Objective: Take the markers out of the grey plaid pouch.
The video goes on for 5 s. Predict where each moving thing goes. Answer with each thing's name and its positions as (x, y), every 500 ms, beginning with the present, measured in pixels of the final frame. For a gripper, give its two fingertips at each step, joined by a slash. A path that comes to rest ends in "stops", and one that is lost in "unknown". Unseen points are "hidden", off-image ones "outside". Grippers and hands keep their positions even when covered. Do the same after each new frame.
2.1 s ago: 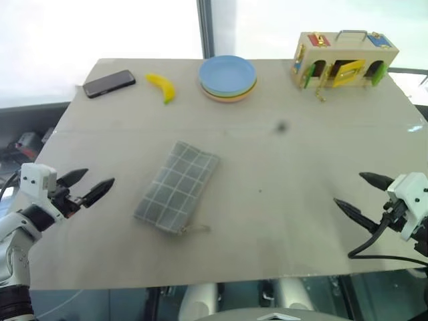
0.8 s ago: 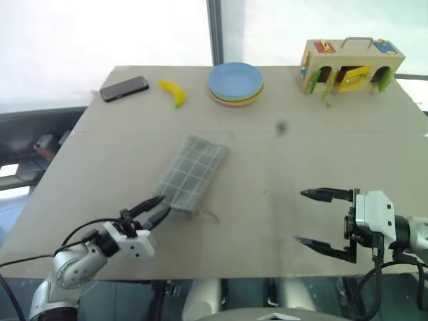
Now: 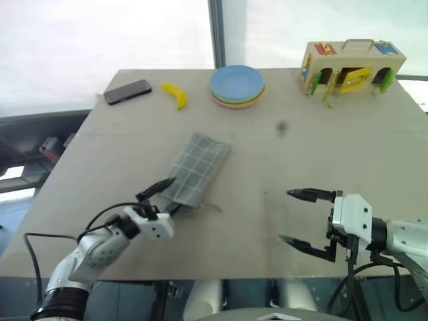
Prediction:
grey plaid pouch: (195, 170) (193, 160) (203, 156) (214, 152) (218, 153) (227, 157) (235, 161) (236, 160) (235, 161) (231, 161) (235, 162)
left gripper: (176, 178)/(182, 203) (181, 177)/(179, 186) (190, 173)/(188, 182) (200, 168)/(198, 177) (205, 169)/(202, 178) (211, 174)/(209, 183) (218, 179)/(215, 189) stops
right gripper: (286, 192)/(278, 235) (274, 183)/(263, 222) (238, 170)/(227, 195) (225, 175)/(219, 186) (243, 171)/(241, 174) (274, 155)/(273, 159) (306, 140)/(304, 143) (257, 184)/(250, 193) (245, 181)/(244, 185) (261, 165)/(260, 167) (265, 158)/(261, 164)

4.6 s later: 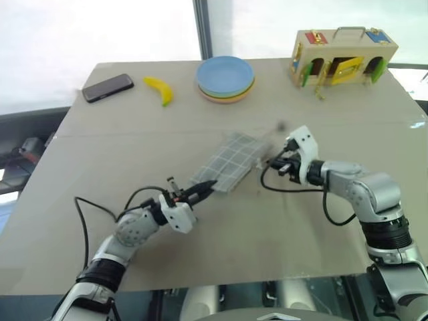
grey plaid pouch: (231, 162) (237, 161) (242, 161) (243, 159) (245, 163) (249, 164) (253, 166) (257, 166) (261, 164) (259, 165) (256, 170)
left gripper: (217, 181)/(213, 190) (221, 179)/(217, 187) (224, 177)/(222, 185) (229, 173)/(227, 181) (229, 174)/(227, 182) (231, 175)/(229, 183) (232, 177)/(231, 185) (231, 173)/(232, 179) (226, 169)/(230, 173) (222, 171)/(228, 175) (221, 174)/(225, 180)
right gripper: (267, 160)/(267, 163) (265, 157)/(260, 164) (263, 154)/(254, 164) (261, 153)/(253, 160) (280, 150)/(274, 157) (289, 145)/(285, 150) (298, 140)/(297, 143) (296, 144)/(295, 147) (293, 151)/(292, 154) (275, 157)/(274, 160) (246, 168)/(246, 172)

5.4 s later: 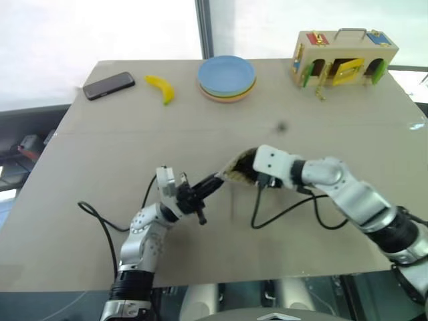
grey plaid pouch: (252, 167) (249, 159) (250, 148) (254, 145) (255, 153) (257, 162) (250, 164) (246, 158) (241, 152) (240, 163) (238, 167)
black marker with red cap: hidden hidden (341, 142) (354, 158) (357, 152) (359, 146) (356, 144) (354, 144) (352, 145) (354, 146) hidden
green highlighter: hidden hidden (252, 146) (253, 144) hidden hidden hidden hidden (237, 151) hidden hidden
left gripper: (219, 173)/(224, 179) (219, 168)/(223, 173) (217, 160)/(222, 165) (219, 159)/(225, 162) (221, 163)/(227, 167) (223, 167)/(229, 171) (217, 172)/(224, 176) (212, 169)/(219, 173) (208, 165)/(214, 169) (210, 169)/(216, 175) (210, 174)/(215, 179)
right gripper: (239, 164)/(239, 169) (269, 156)/(268, 160) (318, 145)/(314, 150) (336, 156)/(333, 162) (301, 159)/(299, 165) (265, 162)/(264, 167) (246, 162)/(245, 168) (242, 155)/(240, 163) (245, 150)/(242, 159) (235, 162)/(235, 169) (233, 166)/(233, 173)

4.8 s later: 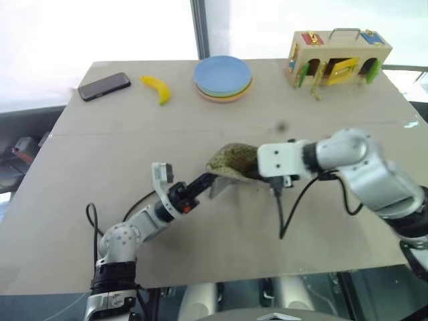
grey plaid pouch: (238, 166) (237, 168) (240, 171) (235, 165) (235, 163) (218, 167) (212, 167) (220, 159) (228, 155) (238, 150) (220, 147)
green highlighter: hidden hidden hidden (244, 165) hidden hidden hidden (231, 151) (241, 120) (335, 142) (353, 153)
left gripper: (211, 172)/(216, 176) (209, 177)/(214, 183) (211, 179)/(216, 185) (207, 175)/(212, 180) (207, 173)/(211, 179) (201, 173)/(206, 181) (199, 175)/(204, 182) (193, 170)/(199, 177) (197, 169)/(203, 175) (203, 162)/(208, 167) (191, 158)/(198, 170)
right gripper: (239, 166)/(239, 173) (225, 165)/(225, 174) (229, 165)/(227, 178) (238, 161)/(236, 174) (224, 160)/(223, 169) (207, 164)/(203, 173) (205, 162)/(202, 174) (228, 151)/(225, 158) (248, 124)/(244, 131) (341, 142)/(335, 150) (337, 156)/(325, 170)

